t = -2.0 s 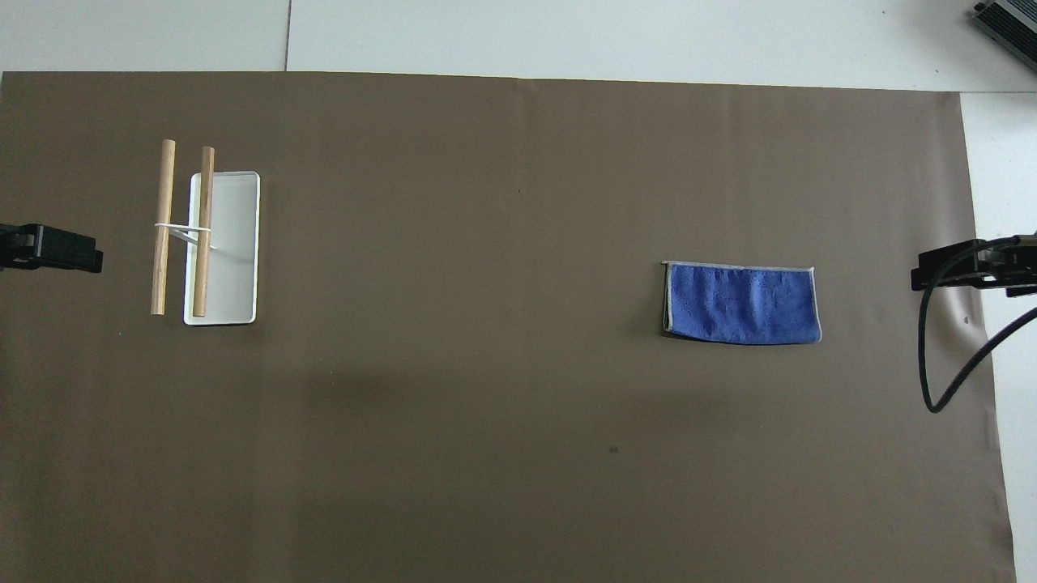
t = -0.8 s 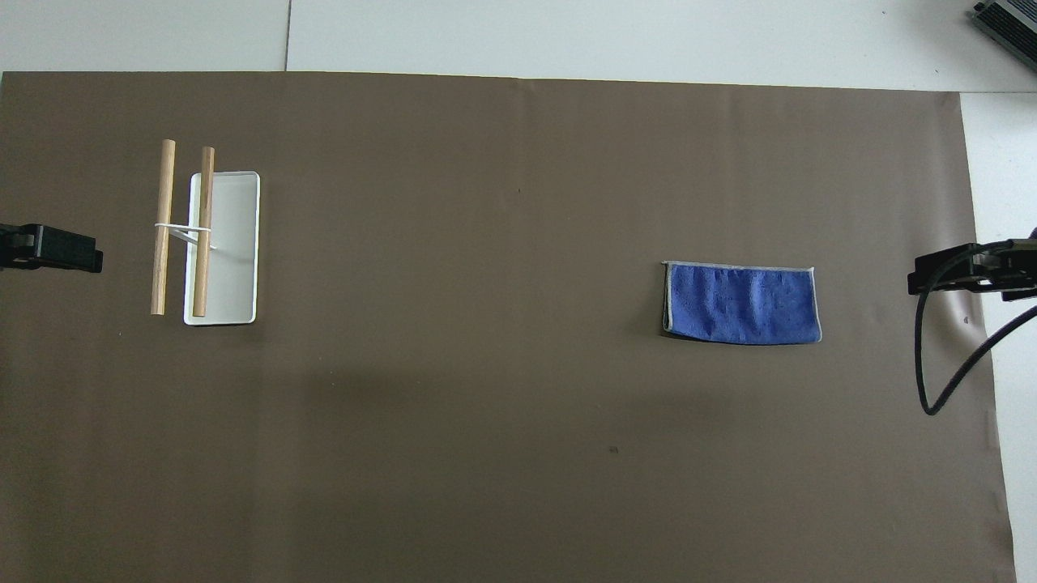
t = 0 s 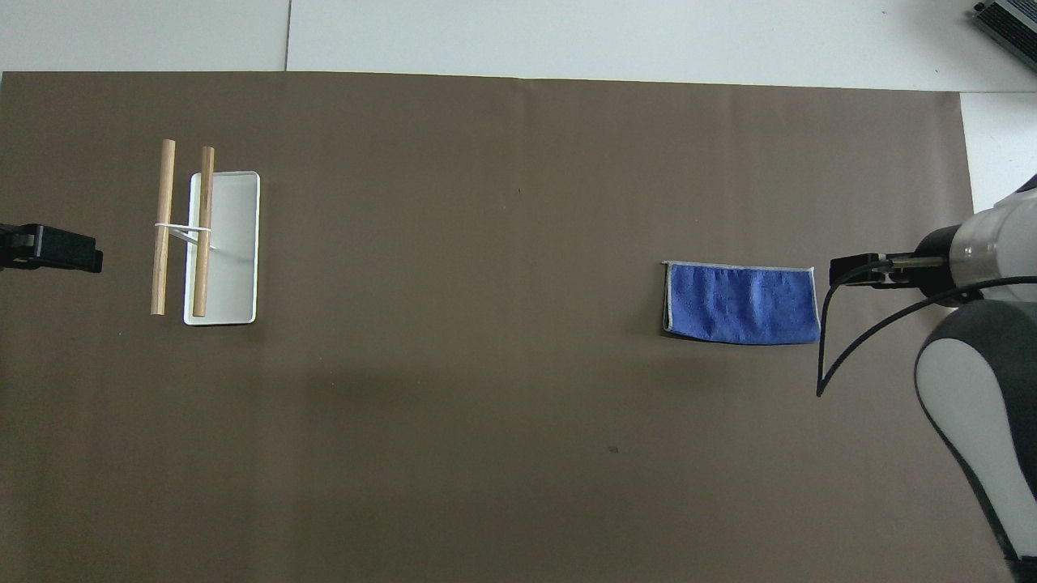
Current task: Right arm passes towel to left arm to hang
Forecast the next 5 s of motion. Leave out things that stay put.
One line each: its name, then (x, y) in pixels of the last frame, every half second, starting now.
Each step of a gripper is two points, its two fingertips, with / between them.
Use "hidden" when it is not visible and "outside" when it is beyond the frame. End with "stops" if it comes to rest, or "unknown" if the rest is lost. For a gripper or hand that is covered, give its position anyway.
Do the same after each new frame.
blue towel: (742, 303) (742, 303) (742, 303) (742, 303) (727, 295) (685, 275) (657, 262) (559, 249) (452, 246) (397, 256) (376, 264)
robot's left gripper: (94, 261)/(3, 259) (94, 261)/(3, 259) (94, 261)/(3, 259) (94, 261)/(3, 259) (94, 261)/(3, 260) (94, 261)/(3, 260) (93, 267)/(2, 266) (77, 284)/outside (140, 268)/(64, 286) (242, 236)/(193, 296) (301, 234)/(281, 317)
robot's right gripper: (914, 278)/(838, 276) (817, 274)/(755, 274) (788, 297)/(732, 297) (777, 299)/(727, 299) (743, 294)/(738, 294) (699, 269)/(697, 269) (614, 244)/(612, 244) (509, 230)/(508, 229) (424, 234)/(423, 232) (392, 248)/(391, 246) (385, 253)/(384, 251)

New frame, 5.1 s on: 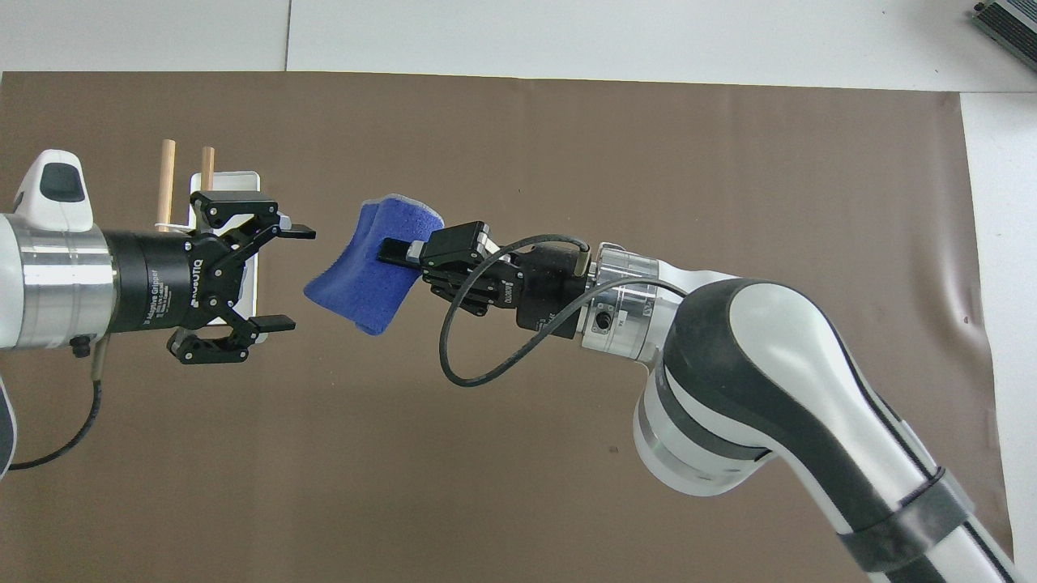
blue towel: (374, 264) (374, 264) (384, 264) (366, 276) (320, 276) (296, 250) (241, 226) (186, 218) (166, 222) (177, 226) (199, 227)
robot's left gripper: (308, 234)/(289, 317) (340, 237)/(334, 299) (353, 268)/(353, 270) (309, 258)/(309, 260) (280, 250)/(279, 252) (250, 203)/(250, 205) (172, 187)/(172, 188) (91, 191)/(92, 193) (73, 208)/(73, 210) (59, 215)/(60, 226) (43, 191)/(43, 254)
robot's right gripper: (384, 254)/(383, 252) (384, 254)/(383, 252) (386, 254)/(385, 252) (445, 264)/(418, 245) (577, 235)/(519, 233) (674, 231)/(606, 233) (798, 236)/(720, 233) (930, 242)/(840, 234) (1002, 273)/(911, 262) (1000, 290)/(909, 281) (1030, 274)/(938, 265)

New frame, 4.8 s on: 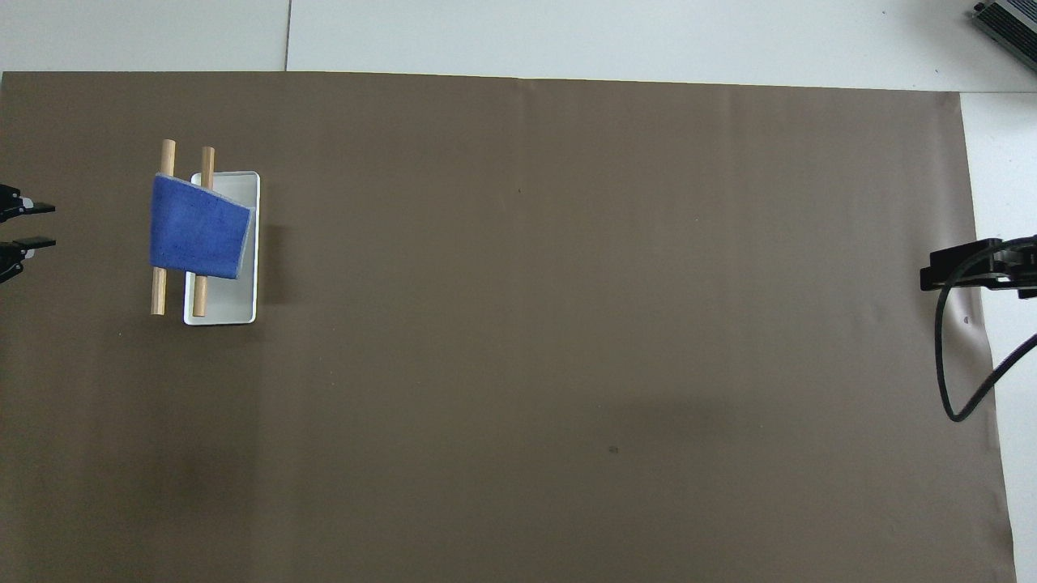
robot's left gripper: (47, 202)/(47, 243) (42, 190)/(42, 257) (82, 199)/(69, 265) (218, 251)/(166, 299) (235, 266)/(167, 298) (184, 246)/(101, 260) (163, 250)/(75, 264) (136, 251)/(46, 265) (106, 256)/(15, 259) (104, 261)/(11, 261) (101, 270)/(7, 269)
robot's right gripper: (1028, 283)/(936, 275) (1023, 276)/(932, 268) (1024, 277)/(933, 269) (1006, 282)/(915, 276) (1015, 281)/(922, 275) (1006, 281)/(914, 276) stops

